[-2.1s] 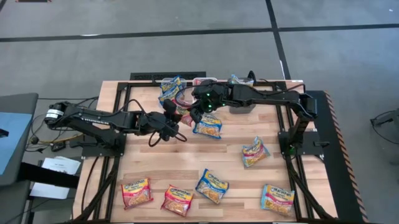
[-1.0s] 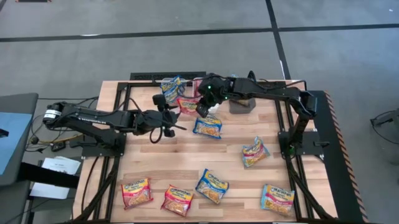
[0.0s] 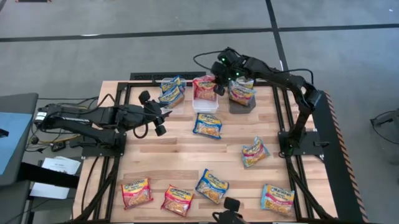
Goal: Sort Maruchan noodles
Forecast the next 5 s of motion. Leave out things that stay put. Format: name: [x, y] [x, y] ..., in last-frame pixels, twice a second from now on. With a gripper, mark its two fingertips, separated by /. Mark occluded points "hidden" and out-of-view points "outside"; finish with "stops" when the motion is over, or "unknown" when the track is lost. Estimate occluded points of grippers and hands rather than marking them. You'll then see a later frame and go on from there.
pink noodle packet: [204, 88] [202, 91] [201, 92] [201, 93] [201, 95] [201, 95] [199, 96] [199, 96] [201, 96] [204, 95] [205, 94]
robot's right gripper: [211, 82]/[212, 81] [205, 89]/[206, 87] [207, 86]/[208, 85] [207, 88]/[208, 87] [206, 93]/[207, 92] [206, 93]/[207, 92] [203, 95]/[204, 93] [204, 95]/[205, 94] [208, 93]/[210, 91] [209, 92]/[212, 89] [210, 91]/[214, 85]

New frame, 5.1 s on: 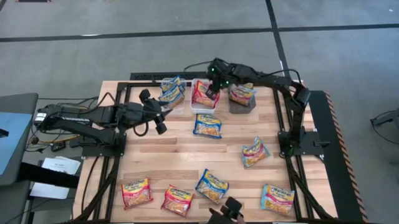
robot's right gripper: [209, 89]/[213, 83] [207, 78]/[210, 73] [208, 85]/[211, 81] [209, 92]/[212, 88] [212, 92]/[212, 92] [211, 91]/[211, 91] [208, 97]/[208, 97] [210, 96]/[210, 96] [205, 92]/[205, 92] [206, 92]/[207, 88] [204, 87]/[207, 80]

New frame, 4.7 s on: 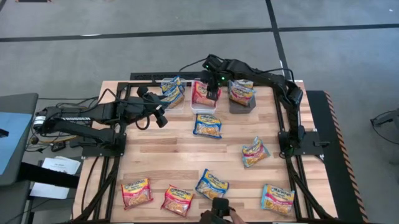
robot's left gripper: [167, 96]/[171, 101] [167, 96]/[171, 101] [167, 96]/[171, 102] [167, 96]/[171, 101] [167, 96]/[171, 101] [166, 95]/[170, 100] [166, 94]/[170, 100] [165, 95]/[168, 101] [156, 92]/[160, 97] [154, 94]/[157, 99] [157, 100]/[160, 105]
robot's right gripper: [206, 91]/[208, 85] [202, 91]/[205, 84] [199, 94]/[202, 88] [202, 94]/[205, 89] [200, 96]/[203, 91] [196, 96]/[199, 91] [198, 96]/[201, 91] [208, 108]/[210, 101] [227, 129]/[229, 122] [240, 147]/[243, 141] [235, 167]/[238, 160]

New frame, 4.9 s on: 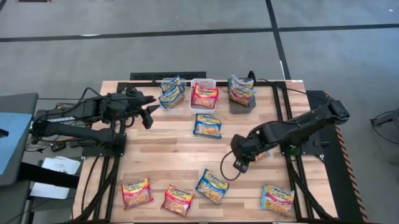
blue noodle packet: [212, 186] [212, 186] [212, 186] [212, 186] [214, 186] [216, 183] [213, 169] [203, 146] [194, 123] [190, 121] [190, 122]
robot's left gripper: [157, 99]/[160, 105] [157, 100]/[160, 105] [158, 101]/[161, 106] [159, 102]/[162, 107] [159, 102]/[162, 107] [158, 101]/[161, 107] [158, 101]/[161, 106] [155, 98]/[158, 103] [157, 102]/[160, 106] [166, 104]/[169, 107] [173, 98]/[175, 104]
robot's right gripper: [237, 163]/[241, 156] [219, 172]/[222, 164] [214, 178]/[217, 171] [218, 184]/[221, 177] [217, 187]/[220, 179] [219, 184]/[219, 183] [218, 168]/[218, 167] [206, 144]/[206, 144] [199, 122]/[199, 122] [193, 118]/[193, 117] [193, 119]/[193, 119]

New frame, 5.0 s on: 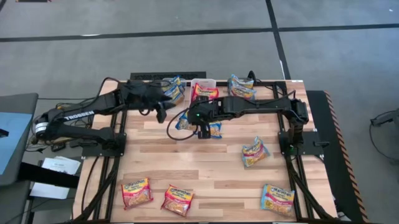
blue noodle packet: [190, 122] [190, 121] [193, 124] [193, 129] [194, 130] [194, 132] [192, 131] [189, 130] [188, 129] [184, 126] [176, 117]
robot's left gripper: [173, 98]/[175, 104] [177, 99]/[179, 105] [183, 108]/[185, 113] [189, 113]/[190, 118] [191, 120]/[191, 125] [189, 121]/[190, 126] [189, 121]/[190, 126] [189, 123]/[190, 127] [189, 125]/[189, 125] [185, 124]/[185, 124] [173, 114]/[173, 114]
robot's right gripper: [193, 119]/[193, 119] [194, 118]/[194, 118] [197, 121]/[197, 121] [197, 126]/[196, 125] [198, 125]/[198, 125] [197, 129]/[197, 128] [193, 127]/[193, 127] [193, 127]/[193, 126] [193, 127]/[193, 126] [194, 128]/[194, 121] [202, 122]/[203, 114]

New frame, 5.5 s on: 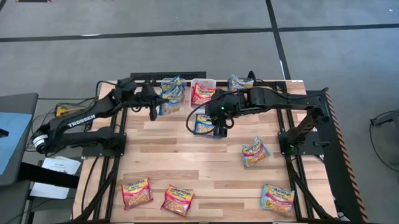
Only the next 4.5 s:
blue noodle packet: [168, 105] [174, 100] [176, 98] stops
robot's left gripper: [169, 99]/[169, 99] [175, 93]/[175, 93] [175, 91]/[175, 91] [172, 93]/[172, 93] [170, 96]/[172, 99] [165, 88]/[168, 93] [166, 94]/[169, 99] [165, 99]/[169, 102] [165, 103]/[169, 106] [167, 106]/[171, 109]

